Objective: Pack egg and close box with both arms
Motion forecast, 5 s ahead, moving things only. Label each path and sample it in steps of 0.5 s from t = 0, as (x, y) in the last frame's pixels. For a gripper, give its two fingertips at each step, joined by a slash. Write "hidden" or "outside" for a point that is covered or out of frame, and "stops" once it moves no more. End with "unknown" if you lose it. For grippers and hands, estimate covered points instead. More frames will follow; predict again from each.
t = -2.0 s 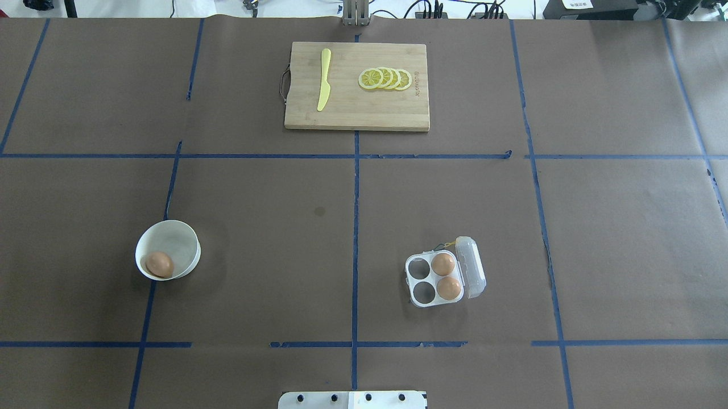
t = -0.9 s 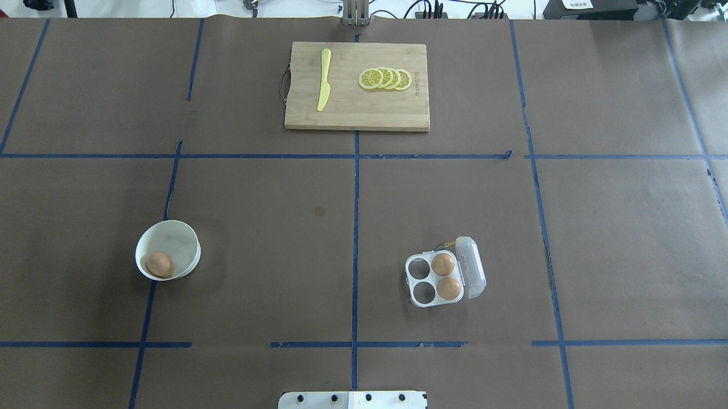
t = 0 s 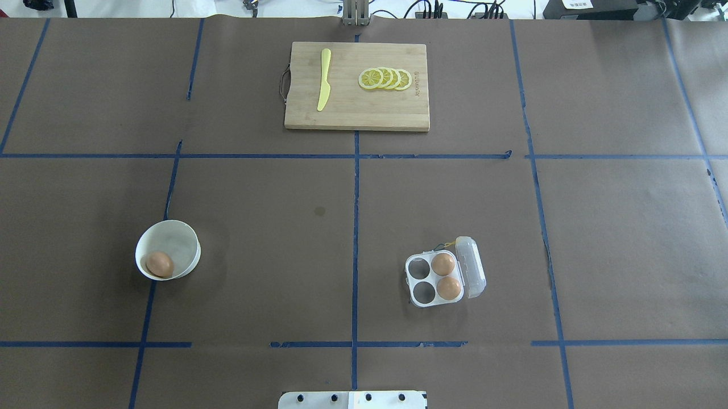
brown egg: (160, 265) (160, 265) (160, 265) (160, 265) (160, 265) (161, 265) (163, 266) (169, 265) (173, 262) (175, 258) (168, 231)
robot's left gripper: outside (19, 102)/(50, 120) (104, 169)/(137, 168) (139, 220)/(170, 210) (143, 238)/(172, 229) (150, 253)/(179, 245) (152, 257)/(181, 250) (158, 259)/(187, 252) (163, 263)/(192, 258) (168, 265)/(191, 261) (161, 234)/(183, 234)

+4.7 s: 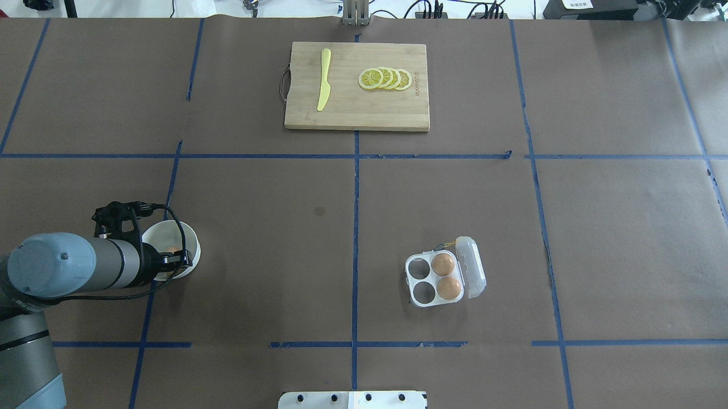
brown egg: (175, 258) (161, 207) (214, 172) (293, 192) (357, 228) (405, 251) (421, 263) stops
robot's left gripper: (168, 259)/(190, 256) (156, 203)/(178, 207) (205, 166)/(223, 178) (290, 179)/(306, 195) (380, 229)/(394, 250) (418, 241)/(431, 262) (425, 254)/(438, 276) (423, 260)/(439, 288) (426, 249)/(445, 282) (386, 202)/(409, 238) (264, 118)/(291, 149)

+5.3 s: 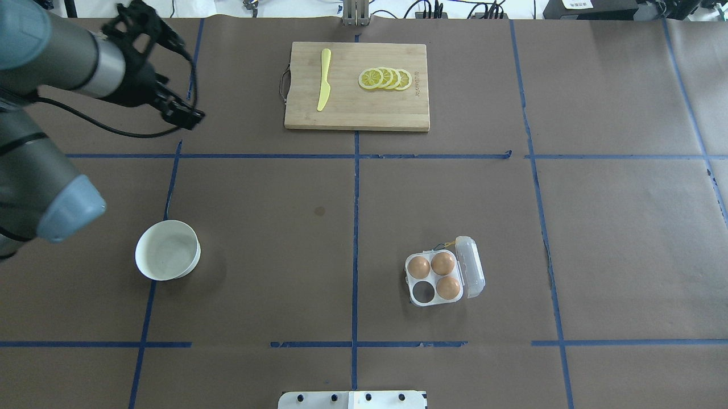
robot's left gripper: (167, 84)/(201, 117) outside/(17, 96) outside outside outside outside outside outside stops
robot's right gripper: outside outside outside outside (682, 159)/(719, 152) (619, 196)/(630, 196) (533, 226)/(534, 226) (458, 237)/(458, 238) (474, 217)/(479, 218) (554, 173)/(594, 169) (705, 145)/outside

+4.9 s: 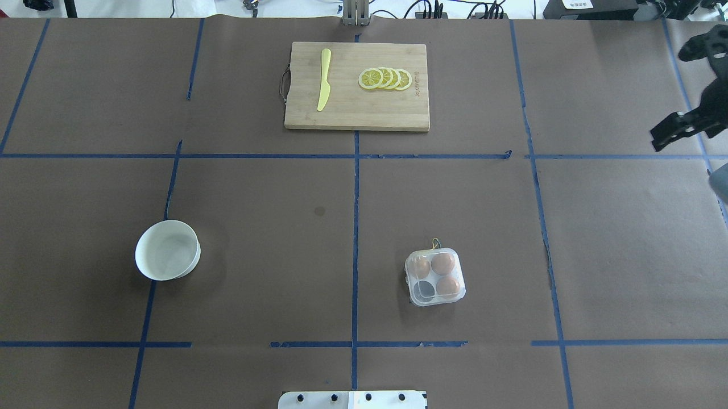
robot's right gripper: (666, 145)/(717, 133) outside outside outside outside stops

